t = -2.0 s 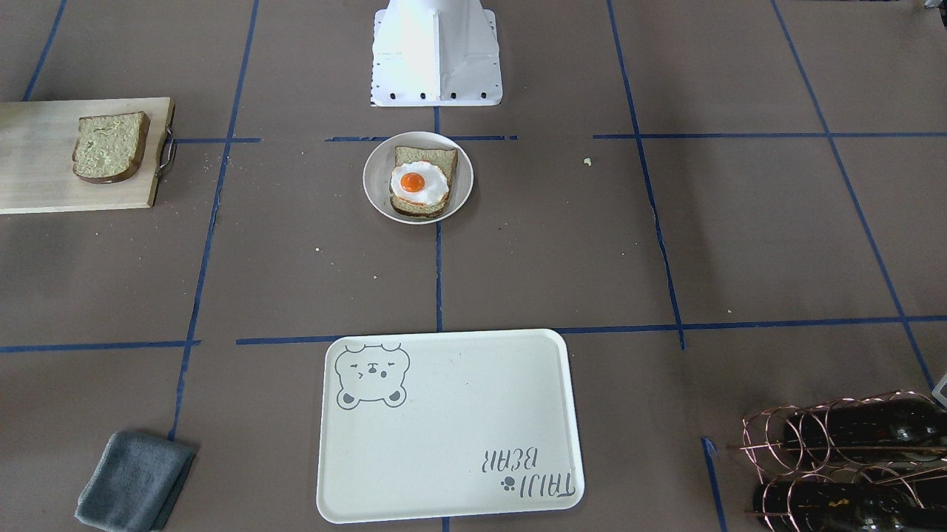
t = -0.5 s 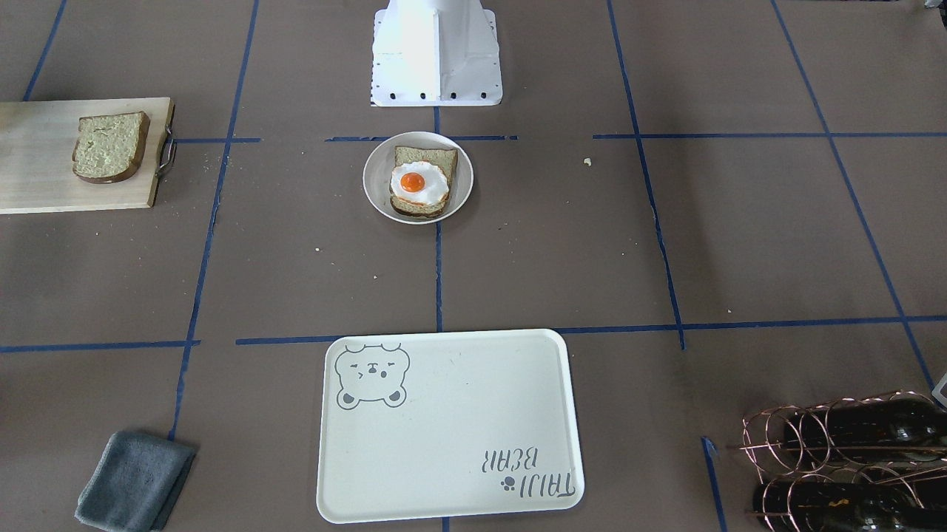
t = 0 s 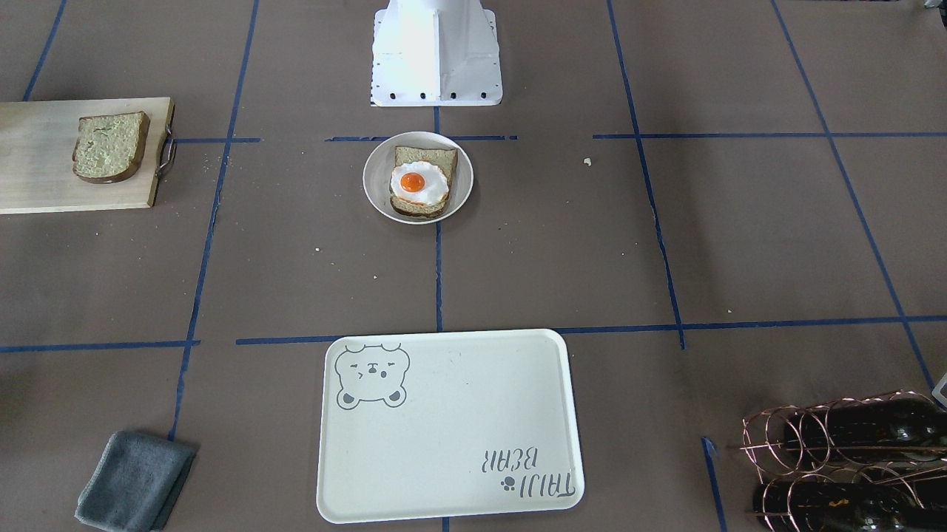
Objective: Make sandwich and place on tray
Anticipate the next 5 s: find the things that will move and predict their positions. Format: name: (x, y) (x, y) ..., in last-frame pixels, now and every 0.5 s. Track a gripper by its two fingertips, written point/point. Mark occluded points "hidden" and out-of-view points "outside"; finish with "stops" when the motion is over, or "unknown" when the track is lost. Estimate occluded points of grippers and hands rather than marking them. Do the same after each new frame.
seeded bread slice: (111, 146) (111, 146) (111, 146) (111, 146) (112, 146) (112, 146) (128, 147) (157, 149) (186, 151) (265, 164) (347, 175)
robot's right gripper: outside (50, 159)/(7, 168) (77, 165)/(46, 171) (90, 167)/(60, 173) (94, 168)/(68, 174) (87, 171)/(83, 172) (91, 164)/(88, 165) (110, 146)/(108, 147) (156, 161)/(154, 162) (245, 189)/(243, 191) (350, 188)/(348, 189)

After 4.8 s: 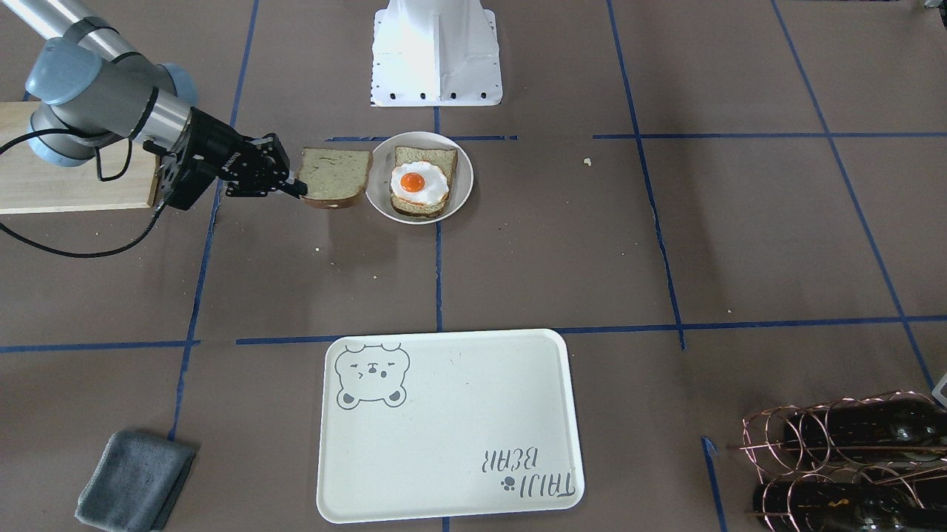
seeded bread slice: (334, 176) (364, 174) (393, 173) (423, 171) stops
robot's left gripper: outside outside outside outside outside outside outside outside outside outside/(939, 188) (790, 220)/(740, 179)
robot's right gripper: (304, 192)/(302, 193) (392, 184)/(389, 185) (403, 181)/(401, 182) (395, 185)/(393, 186) (398, 186)/(372, 200) (360, 218)/(317, 231) (288, 224)/(233, 233) (160, 225)/(96, 240) outside outside outside

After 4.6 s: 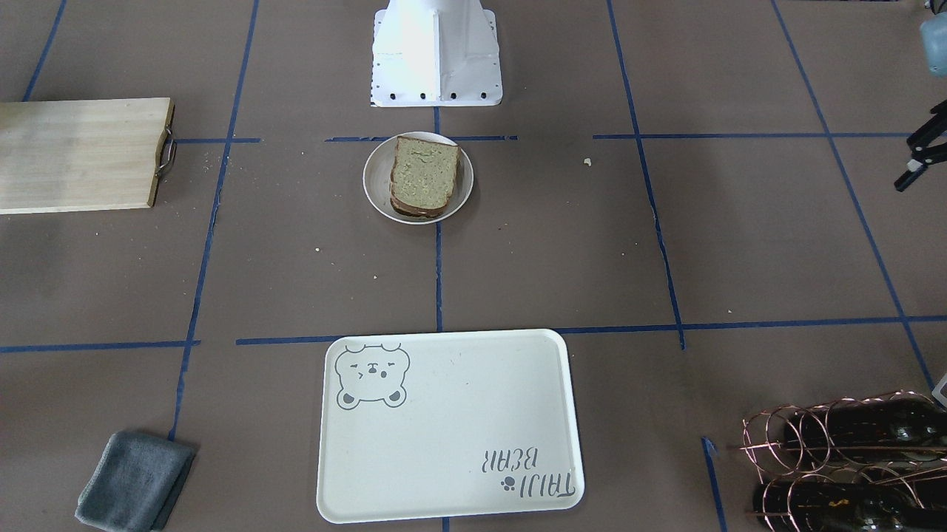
seeded bread slice: (425, 174) (425, 174) (425, 174) (425, 174) (425, 174) (425, 174) (425, 174) (427, 183) (430, 195) (433, 208) (436, 264)
round white plate: (417, 177) (417, 177) (417, 177) (417, 177) (417, 177) (417, 177) (417, 177) (420, 187) (424, 202) (428, 216) (433, 273)
bread slice with fried egg: (422, 180) (422, 180) (422, 180) (422, 180) (422, 180) (422, 180) (422, 180) (424, 190) (427, 205) (430, 219) (434, 276)
robot's left gripper: outside/(892, 188) (732, 217)/(685, 178) (608, 202)/(562, 177) (528, 191)/(493, 180) (500, 187)/(475, 180) (483, 179)/(464, 174) (474, 173)/(460, 169) (465, 171)/(460, 170) (463, 171)/(462, 171) (472, 191)/(470, 191) (489, 239)/(487, 240)

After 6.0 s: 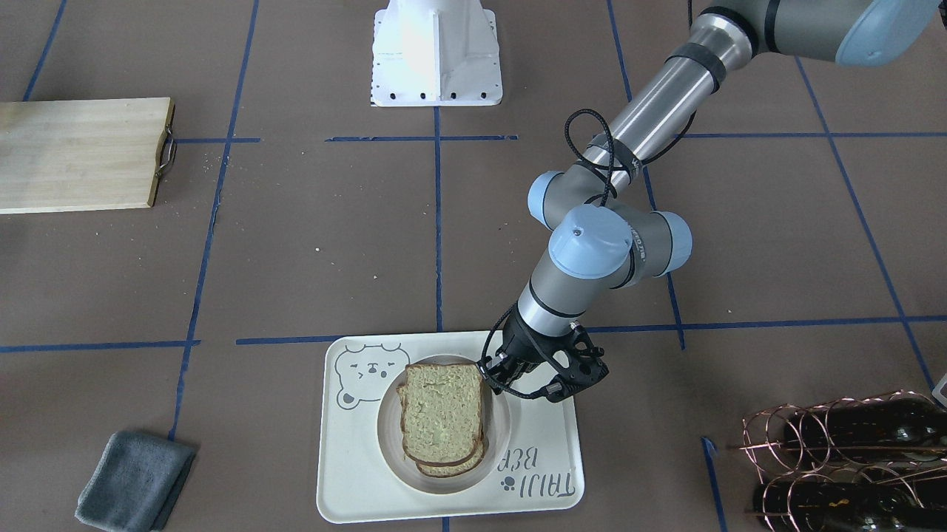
robot's left gripper: (495, 384)/(493, 385) (515, 388)/(485, 392) (595, 334)/(538, 336) (748, 291)/(687, 282) (942, 255)/(876, 242) outside outside outside stops

